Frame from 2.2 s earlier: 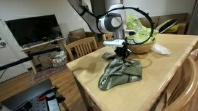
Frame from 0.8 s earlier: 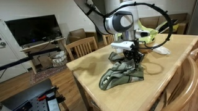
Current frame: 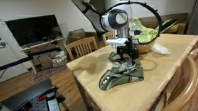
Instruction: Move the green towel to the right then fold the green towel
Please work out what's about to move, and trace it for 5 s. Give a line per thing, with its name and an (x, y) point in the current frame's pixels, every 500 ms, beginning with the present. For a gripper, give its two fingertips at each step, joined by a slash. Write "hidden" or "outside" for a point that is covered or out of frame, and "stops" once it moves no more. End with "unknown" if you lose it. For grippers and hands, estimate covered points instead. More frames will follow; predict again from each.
gripper: (134, 64)/(123, 61) (126, 57)/(116, 55) (119, 54)/(110, 54) (115, 54)/(106, 53) (115, 54)/(106, 53) (111, 53)/(102, 53) (110, 53)/(102, 54) (113, 55)/(105, 55) (114, 54)/(106, 55) (116, 55)/(108, 56) (116, 55)/(108, 56)

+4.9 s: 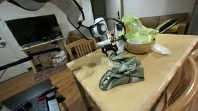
gripper: (116, 55)/(108, 56) (115, 56)/(110, 56) (114, 57)/(112, 57) (116, 56)/(109, 57) (117, 55)/(109, 56) (117, 56)/(109, 57) (116, 57)/(111, 57) (114, 57)/(113, 57) (115, 54)/(115, 54) (122, 49)/(122, 49) (130, 49)/(130, 49)

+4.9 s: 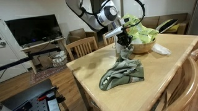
green towel: (124, 71) (124, 72) (123, 72) (123, 74) (123, 75) (122, 74) stops
gripper: (129, 49)/(129, 49) (133, 55)/(132, 55) (131, 58)/(131, 58) (136, 62)/(135, 62) (139, 72)/(139, 72) (129, 69)/(129, 69) (121, 65)/(121, 65) (121, 69)/(121, 69) (124, 70)/(118, 69) (127, 66)/(116, 65) (125, 59)/(113, 58)

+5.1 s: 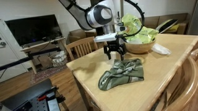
gripper: (122, 60)/(111, 59) (118, 70)/(105, 69) (120, 71)/(106, 73) (115, 73)/(101, 76) (111, 74)/(97, 78) (109, 74)/(94, 79) (105, 78)/(91, 82) (103, 80)/(90, 84) (101, 82)/(89, 86) (104, 84)/(91, 88) (103, 87)/(94, 89)

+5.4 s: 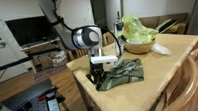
green towel: (123, 74) (123, 74) (123, 72) (124, 71) (124, 70) (124, 70) (125, 69) stops
gripper: (100, 89)/(97, 90) (100, 88)/(100, 88) (105, 77)/(104, 77) (110, 66)/(109, 66) (110, 64)/(110, 64) (108, 63)/(107, 63) (116, 58)/(116, 59) (124, 57)/(124, 57) (124, 64)/(124, 64) (124, 65)/(124, 66) (128, 59)/(122, 64)

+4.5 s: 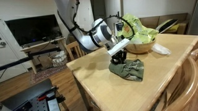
green towel: (127, 70) (127, 70) (124, 71) stops
gripper: (125, 65)/(124, 66) (128, 58)/(122, 63) (127, 47)/(118, 55) (116, 52)/(106, 59) (113, 58)/(102, 64) (110, 66)/(98, 71) (107, 70)/(95, 74) (105, 73)/(94, 76) (103, 72)/(92, 75) (101, 73)/(91, 77) (98, 73)/(88, 77)

